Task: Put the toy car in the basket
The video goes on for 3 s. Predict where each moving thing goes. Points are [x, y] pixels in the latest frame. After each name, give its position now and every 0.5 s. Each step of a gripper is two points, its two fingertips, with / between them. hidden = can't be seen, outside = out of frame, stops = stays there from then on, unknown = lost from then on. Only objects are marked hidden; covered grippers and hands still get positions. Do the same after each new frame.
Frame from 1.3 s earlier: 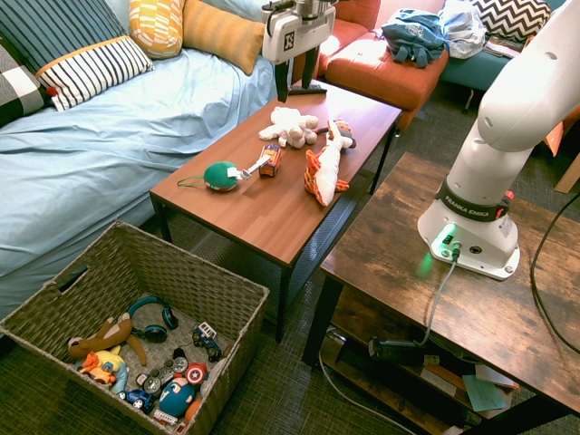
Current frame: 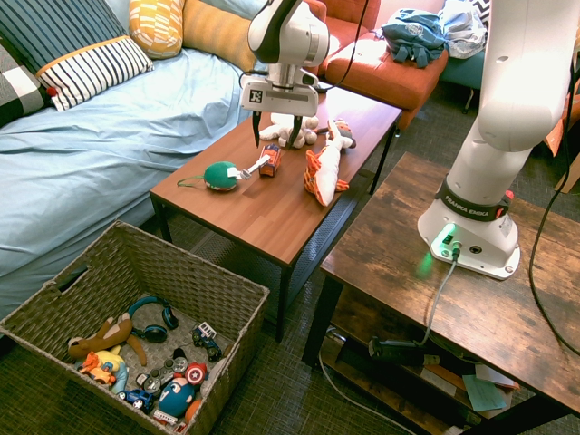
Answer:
orange toy ladder truck: [268, 161] [268, 161] [267, 162] [267, 162] [228, 192] [188, 224] [152, 252]
robot gripper: [257, 147]/[288, 149] [253, 156]/[282, 156] [255, 158]/[279, 158] [258, 160]/[277, 160] [218, 192]/[238, 186] [175, 225]/[197, 214] [138, 255]/[161, 238]

